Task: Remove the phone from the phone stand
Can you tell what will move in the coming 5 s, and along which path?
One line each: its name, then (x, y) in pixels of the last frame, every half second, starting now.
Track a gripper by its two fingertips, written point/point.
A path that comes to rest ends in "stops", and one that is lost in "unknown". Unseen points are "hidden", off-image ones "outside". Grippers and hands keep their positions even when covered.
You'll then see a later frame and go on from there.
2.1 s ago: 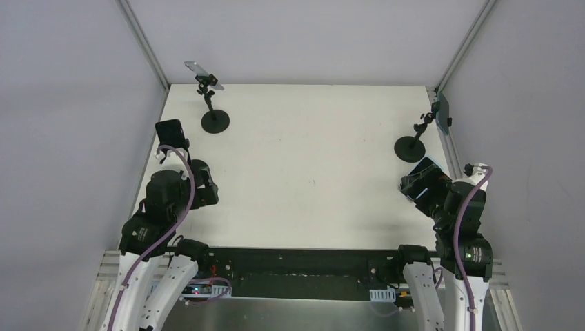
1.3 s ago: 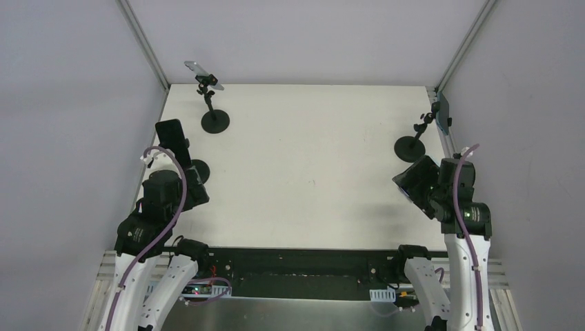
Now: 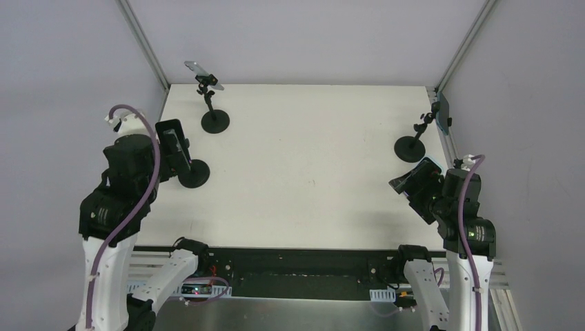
black phone: (174, 144) (174, 144) (174, 144) (174, 144) (174, 144) (178, 145) (202, 150) (244, 160) (264, 181) stops
black phone stand with round base: (190, 166) (190, 166) (190, 166) (190, 166) (190, 166) (194, 167) (217, 172) (255, 182) (273, 201) stops
robot's left gripper: (143, 162)/(179, 153) (150, 141)/(184, 133) (151, 130)/(182, 123) (154, 127)/(183, 121) (158, 129)/(182, 125) (164, 129)/(186, 125) (197, 132)/(218, 130) (244, 140)/(263, 146) (268, 158)/(284, 172) (269, 155)/(289, 175) (273, 158)/(290, 180)

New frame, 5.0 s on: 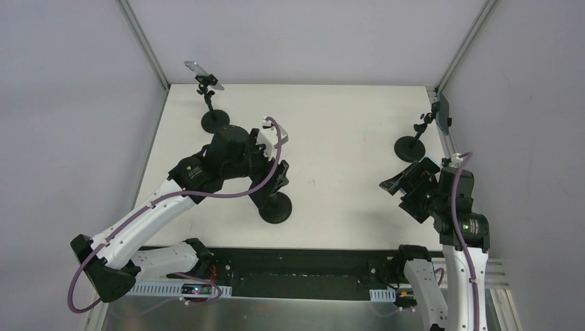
black phone: (264, 181) (264, 181) (264, 181) (263, 181) (264, 182) (265, 185) (273, 193) (279, 201) (272, 208) (265, 216) (261, 221)
black phone stand with round base: (273, 201) (273, 201) (273, 201) (273, 201) (273, 201) (275, 204) (282, 214) (292, 223) (294, 227) (292, 240) (291, 246)
robot's left gripper: (272, 159)/(289, 180) (271, 163)/(285, 182) (269, 163)/(285, 184) (267, 163)/(283, 183) (271, 167)/(283, 183) (271, 167)/(283, 184) (286, 180)/(294, 199) (295, 185)/(300, 205) (291, 198)/(285, 225) (288, 216)/(273, 243) (286, 221)/(269, 248)
robot's right gripper: (382, 184)/(400, 203) (382, 184)/(400, 203) (382, 184)/(400, 203) (382, 184)/(400, 203) (382, 184)/(400, 203) (382, 183)/(399, 202) (373, 179)/(388, 195) (345, 196)/(360, 200) (334, 204)/(349, 199) (333, 218)/(347, 205) (323, 227)/(337, 207)

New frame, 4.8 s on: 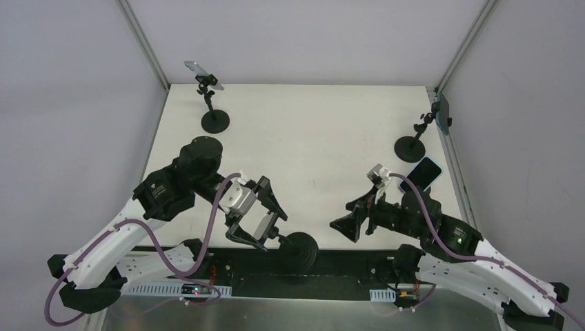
black phone: (261, 220) (262, 221) (263, 221) (264, 221) (265, 220) (267, 218) (269, 215) (287, 202) (296, 192) (301, 189) (306, 189)
black phone stand with round base: (292, 247) (291, 245) (290, 244) (289, 242) (289, 240) (288, 237) (287, 233) (295, 223) (300, 218) stops
robot's left gripper: (286, 221)/(269, 248) (284, 219)/(269, 247) (286, 218)/(271, 246) (287, 217)/(273, 244) (287, 217)/(273, 244) (287, 216)/(274, 243) (290, 211)/(278, 238) (313, 193)/(304, 216) (318, 186)/(310, 208) (319, 182)/(312, 204) (322, 185)/(316, 208)
robot's right gripper: (330, 223)/(345, 207) (300, 237)/(314, 209) (284, 241)/(293, 210) (272, 245)/(279, 215) (268, 237)/(273, 214) (268, 233)/(272, 218) (272, 223)/(273, 220) (294, 206)/(297, 201) (300, 200)/(303, 196) (303, 195)/(306, 192) (307, 195)/(310, 192)

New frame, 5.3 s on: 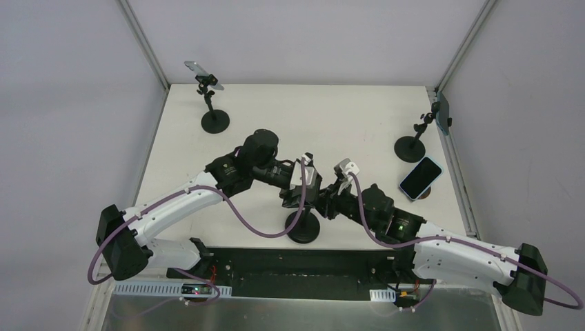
black phone: (309, 188) (313, 186) (315, 180) (315, 172) (318, 171) (323, 176) stops
black phone stand with round base: (303, 219) (306, 219) (314, 206) (326, 188) (328, 193) stops
robot's left gripper: (323, 186)/(317, 209) (325, 182)/(323, 206) (327, 183)/(329, 207) (322, 241)/(322, 241) (319, 230)/(319, 230) (306, 211)/(306, 213) (288, 181)/(296, 206) (301, 160)/(303, 192) (281, 152)/(295, 180) (239, 165)/(263, 184) (235, 174)/(258, 192)
robot's right gripper: (308, 195)/(311, 192) (312, 192)/(315, 190) (319, 189)/(322, 188) (331, 176)/(333, 175) (334, 170)/(334, 170) (338, 170)/(338, 170) (351, 167)/(364, 168) (352, 185)/(368, 186) (345, 193)/(360, 193) (315, 187)/(341, 183) (310, 189)/(337, 184)

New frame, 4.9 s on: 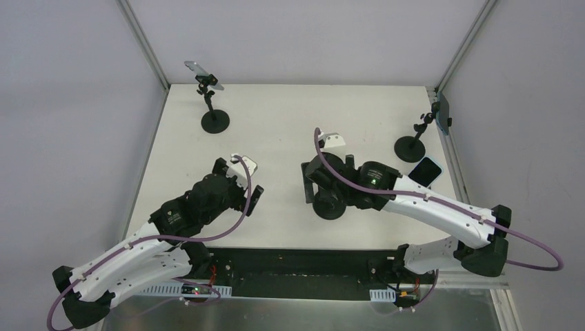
black phone: (323, 176) (321, 176) (319, 176) (316, 175) (308, 171) stops
black phone stand with round base: (329, 197) (328, 198) (326, 198) (324, 198) (316, 198) (309, 195) (304, 193) stops
robot's left gripper: (235, 174)/(258, 192) (234, 174)/(258, 191) (232, 174)/(256, 191) (235, 177)/(259, 193) (239, 180)/(263, 195) (239, 179)/(263, 194) (238, 180)/(262, 194) (237, 180)/(261, 195) (254, 190)/(274, 198) (266, 188)/(286, 193) (273, 176)/(295, 182)
robot's right gripper: (310, 189)/(336, 184) (311, 185)/(335, 182) (318, 186)/(330, 184) (315, 186)/(327, 186) (302, 182)/(310, 187) (295, 170)/(298, 178) (294, 169)/(306, 190) (309, 168)/(327, 182) (343, 167)/(359, 177) (316, 164)/(322, 171) (305, 176)/(310, 183)

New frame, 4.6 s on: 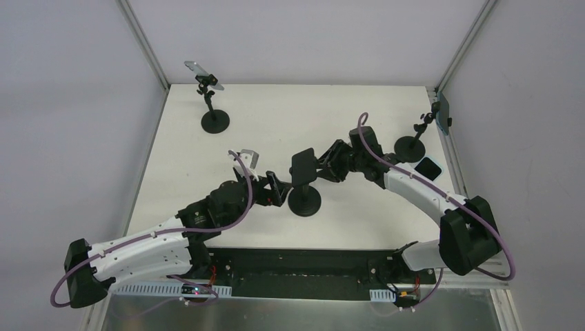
black phone: (303, 167) (306, 171) (302, 176) (301, 179) (302, 179) (302, 179) (301, 179) (299, 178) (296, 179) (293, 182) (292, 182)
black phone stand with round base: (304, 193) (304, 196) (302, 202) (301, 204) (301, 205) (301, 205) (300, 204) (298, 203) (293, 204) (288, 205) (287, 205)
robot's left gripper: (270, 177)/(291, 183) (271, 172)/(293, 178) (269, 160)/(291, 165) (268, 159)/(292, 163) (253, 164)/(275, 167) (270, 198)/(288, 206) (273, 183)/(293, 189) (271, 178)/(292, 185) (266, 171)/(287, 176) (267, 167)/(288, 173) (254, 171)/(276, 181)
robot's right gripper: (309, 167)/(315, 174) (305, 178)/(309, 185) (301, 187)/(307, 192) (306, 188)/(313, 195) (326, 185)/(337, 193) (334, 162)/(346, 170) (318, 164)/(331, 171) (319, 171)/(329, 177) (312, 183)/(322, 188) (302, 193)/(313, 197) (314, 183)/(336, 184)

